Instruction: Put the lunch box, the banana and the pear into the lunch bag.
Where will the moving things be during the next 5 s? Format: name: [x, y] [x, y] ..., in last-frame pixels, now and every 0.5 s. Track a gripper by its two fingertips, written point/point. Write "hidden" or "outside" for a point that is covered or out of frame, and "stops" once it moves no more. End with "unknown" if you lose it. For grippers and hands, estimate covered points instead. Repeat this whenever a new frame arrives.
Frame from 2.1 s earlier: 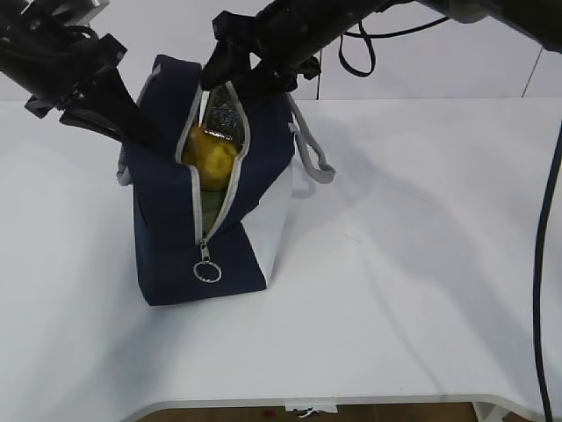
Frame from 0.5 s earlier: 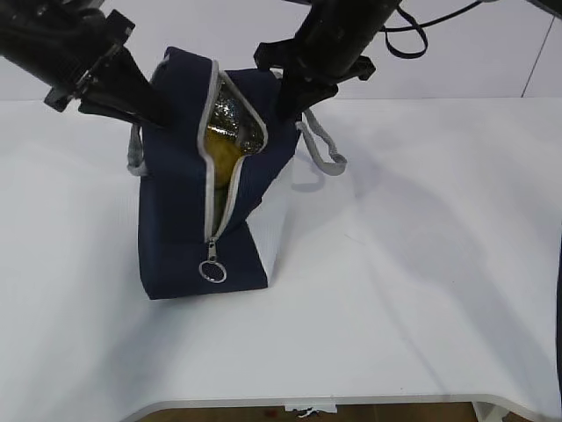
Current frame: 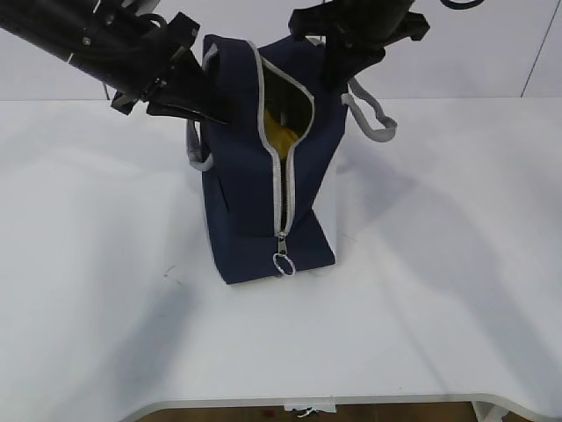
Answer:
robot's left gripper: [228, 115]/[229, 114] [249, 112]/[250, 111] [232, 120]/[251, 106] [194, 126]/[214, 117] [213, 66]/[234, 49] [191, 91]/[209, 74] [97, 125]/[128, 123] [65, 110]/[100, 113] stops
robot's right gripper: [333, 82]/[334, 82] [341, 88]/[341, 88] [311, 81]/[347, 85] [322, 19]/[361, 22] [342, 60]/[381, 59] [374, 1]/[417, 1] [401, 46]/[444, 40] [387, 84]/[427, 73] [289, 200]/[325, 173] [322, 252]/[358, 231] [293, 279]/[326, 252]

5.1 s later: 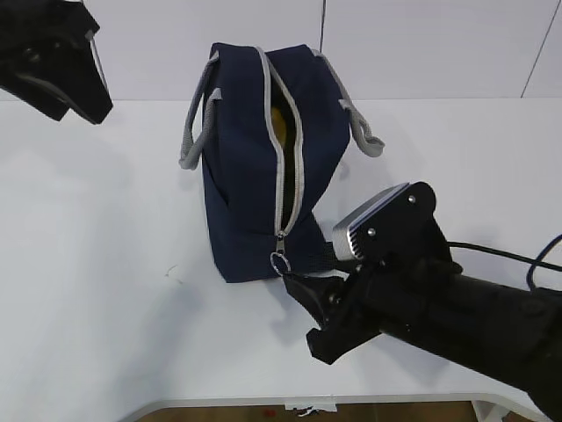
navy lunch bag: [271, 163] [271, 163] [271, 163] [271, 163] [271, 163] [271, 161] [271, 156] [267, 149] [258, 137] [252, 127] [251, 125]
robot's left gripper: [67, 110]/[101, 114] [69, 111]/[103, 113] [72, 111]/[105, 113] [74, 111]/[105, 113] [75, 111]/[104, 113] [76, 111]/[104, 113] [76, 111]/[104, 113] [76, 111]/[104, 113] [76, 111]/[105, 113] [85, 162]/[112, 165] [160, 150]/[190, 154]
robot's right gripper: [290, 283]/[322, 256] [282, 294]/[314, 267] [266, 285]/[297, 261] [265, 284]/[291, 267] [278, 274]/[283, 271] [284, 260]/[284, 260] [298, 227]/[298, 227] [290, 177]/[290, 176] [254, 82]/[254, 82] [237, 50]/[238, 50] [240, 46]/[240, 46]

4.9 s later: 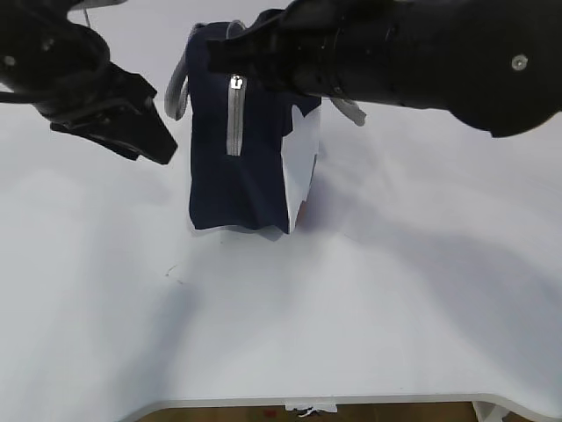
navy lunch bag: [251, 125] [251, 125] [251, 130] [245, 145] [239, 161] [218, 174] [217, 177] [211, 193] [202, 202] [198, 205] [196, 196]
robot's left gripper: [140, 148]/[166, 152] [184, 119]/[215, 123] [206, 133]/[208, 134] [174, 155]/[174, 155] [165, 174]/[165, 175] [135, 183]/[135, 183] [127, 180]/[127, 180] [114, 132]/[135, 147] [160, 92]/[184, 101] [193, 114]/[212, 119] [196, 110]/[196, 110]
robot's right gripper: [240, 47]/[240, 47] [241, 47]/[241, 47] [241, 50]/[241, 50] [252, 33]/[252, 33] [324, 18]/[324, 18] [314, 27]/[314, 27] [331, 51]/[331, 51] [321, 81]/[321, 81] [299, 77]/[299, 77] [294, 77]/[294, 77] [287, 49]/[287, 50]

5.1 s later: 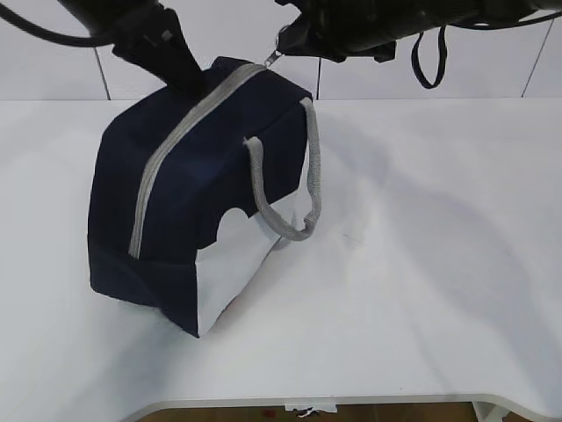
navy lunch bag: [196, 193] [189, 168] [172, 156] [176, 171] [180, 185] [179, 195] [170, 200] [170, 201] [163, 205] stops
robot's left gripper: [197, 86]/[197, 86] [186, 53]/[186, 53] [170, 27]/[170, 27] [169, 28]/[169, 28] [195, 73]/[195, 73] [207, 87]/[207, 87] [171, 99]/[172, 99] [154, 91]/[175, 97] [115, 53]/[137, 59] [11, 89]/[34, 100] outside
robot's right gripper: [287, 46]/[287, 46] [298, 44]/[298, 44] [303, 99]/[303, 99] [302, 115]/[302, 115] [297, 120]/[320, 123] [334, 116]/[368, 109] [359, 74]/[397, 68] [373, 43]/[415, 39] [421, 53]/[467, 45] [493, 107]/[543, 95] outside

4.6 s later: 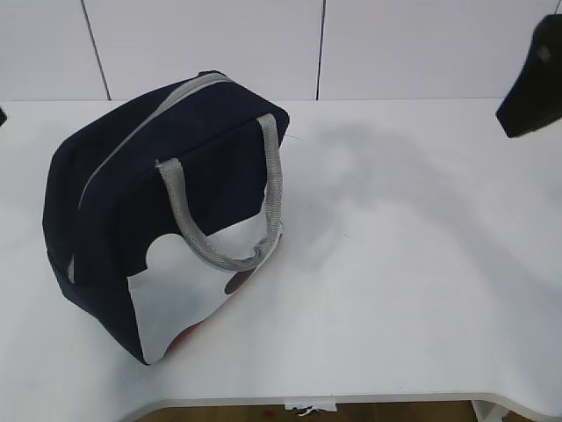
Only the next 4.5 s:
robot's left gripper: outside/[13, 113] outside outside stops
robot's right gripper: [508, 122]/[560, 109] outside outside outside outside outside stops

